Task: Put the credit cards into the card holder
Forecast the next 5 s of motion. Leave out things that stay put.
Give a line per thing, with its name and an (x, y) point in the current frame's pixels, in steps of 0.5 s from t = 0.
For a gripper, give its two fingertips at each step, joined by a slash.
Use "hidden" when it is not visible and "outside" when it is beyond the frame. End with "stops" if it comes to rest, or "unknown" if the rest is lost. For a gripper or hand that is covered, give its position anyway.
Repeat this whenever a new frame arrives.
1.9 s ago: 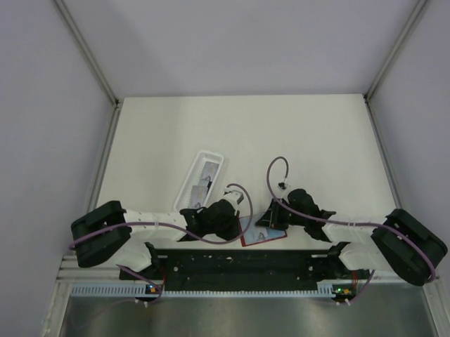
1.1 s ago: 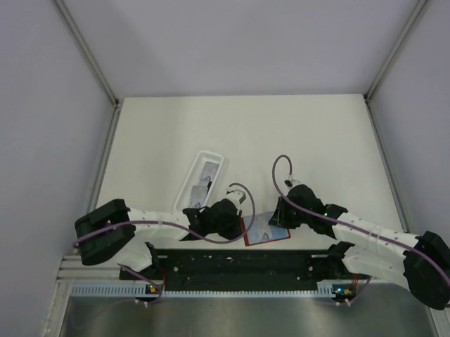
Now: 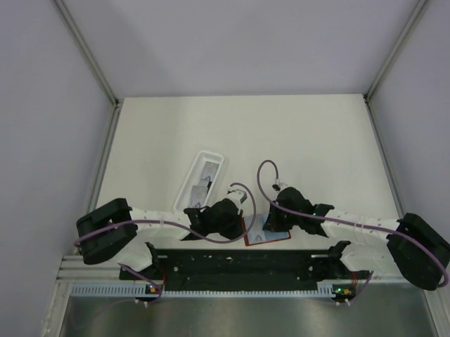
white plastic tray: (200, 184) (200, 184) (200, 184) (199, 184) (198, 185) (198, 185) (198, 185) (198, 185) (200, 185) (205, 185) (210, 187)
silver credit card: (198, 197) (198, 197) (198, 197) (198, 197) (198, 197) (198, 197) (198, 197) (198, 197) (199, 197) (205, 198) (214, 199)
robot's left gripper: (243, 232)/(243, 232) (243, 232)/(243, 232) (231, 200)/(231, 200) (185, 180)/(190, 179) (176, 185)/(180, 184) (179, 192)/(182, 190) (176, 186)/(181, 184) (172, 187)/(178, 185) (172, 193)/(172, 193) (181, 200)/(181, 200) (198, 204)/(198, 204)
robot's right gripper: (264, 228)/(264, 228) (266, 226)/(266, 226) (270, 211)/(276, 211) (238, 173)/(248, 171) (204, 174)/(210, 169) (196, 179)/(201, 174) (200, 176)/(206, 172) (211, 171)/(218, 168) (225, 161)/(225, 161) (226, 172)/(226, 172) (224, 173)/(224, 173)

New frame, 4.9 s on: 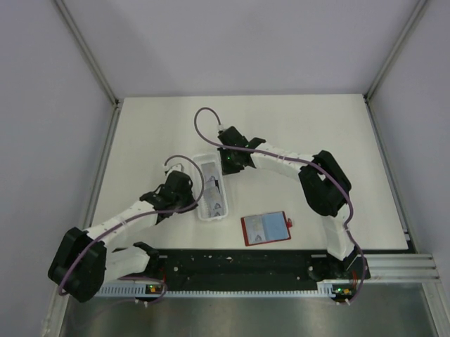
silver credit card: (209, 175) (209, 175) (210, 175) (210, 175) hidden hidden (213, 176) (214, 177) (216, 177) stops
robot's left gripper: (195, 203)/(195, 203) (192, 196)/(192, 196) (196, 193)/(199, 192) (192, 195)/(197, 193) (196, 198)/(201, 196) (200, 199)/(202, 198) stops
robot's right gripper: (224, 173)/(224, 173) (222, 167)/(224, 167) (208, 178)/(211, 176) (206, 180)/(211, 179) (207, 188)/(213, 186) (205, 182)/(213, 179) (202, 176)/(213, 170) (207, 175)/(217, 169) (211, 175)/(216, 172) (214, 173)/(214, 173) (219, 174)/(219, 174)

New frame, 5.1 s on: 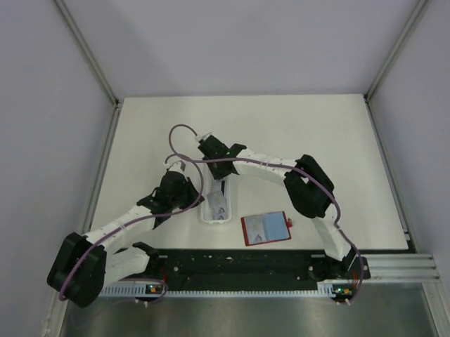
robot's right gripper: (218, 175)/(219, 175) (215, 189)/(222, 185) (212, 194)/(221, 188) (213, 199)/(221, 195) (215, 204)/(220, 201) (214, 209)/(218, 207) (215, 207)/(219, 206) (215, 195)/(219, 194) (217, 202)/(224, 199) (216, 204)/(221, 202) (214, 204)/(217, 202)

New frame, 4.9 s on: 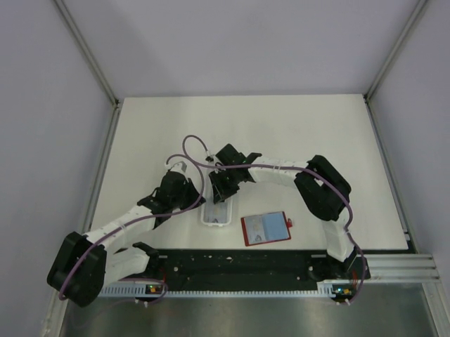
robot's right gripper: (215, 204)/(218, 202) (214, 204)/(216, 203) (212, 206)/(216, 203) (215, 199)/(220, 194) (227, 205)/(232, 198) (227, 204)/(232, 196) (215, 198)/(218, 189) (213, 203)/(215, 193) (211, 202)/(213, 193) (210, 201)/(211, 196) (211, 207)/(212, 205)

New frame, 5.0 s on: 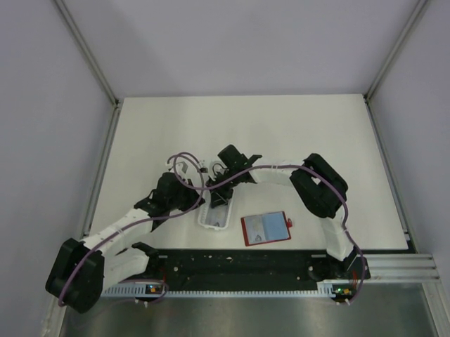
silver credit card: (217, 213) (217, 216) (216, 207) (217, 206) (215, 189) (218, 185) stops
robot's left gripper: (202, 199)/(203, 199) (203, 201)/(204, 201) (203, 197)/(203, 196) (203, 197)/(204, 197) (198, 186)/(207, 185) (201, 178)/(212, 180) (217, 178)/(219, 180) (218, 181)/(218, 181) (212, 178)/(212, 178) stops
robot's right gripper: (212, 208)/(212, 205) (213, 208)/(214, 206) (219, 219)/(219, 218) (220, 215)/(220, 215) (217, 195)/(217, 195) (222, 186)/(222, 186) (222, 187)/(222, 187) (231, 171)/(229, 170) (263, 142)/(276, 144) (266, 160)/(271, 161) (247, 162)/(249, 163)

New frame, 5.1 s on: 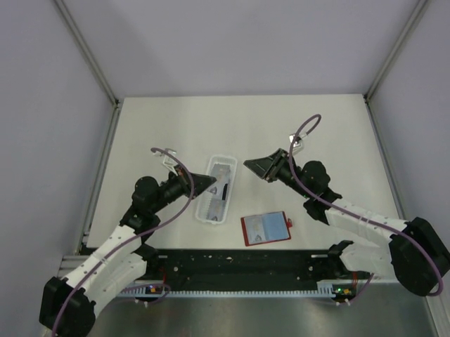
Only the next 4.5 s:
silver credit card: (217, 183) (212, 180) (206, 174) (207, 175) (210, 178) stops
robot's left gripper: (214, 178)/(214, 178) (207, 179)/(207, 179) (202, 174)/(202, 174) (203, 174)/(203, 174) (206, 177)/(206, 177) stops
robot's right gripper: (246, 162)/(248, 163) (235, 168)/(238, 168) (229, 165)/(232, 165) (228, 158)/(231, 159) (225, 163)/(227, 164) (221, 164)/(223, 166) (222, 166)/(223, 167) stops

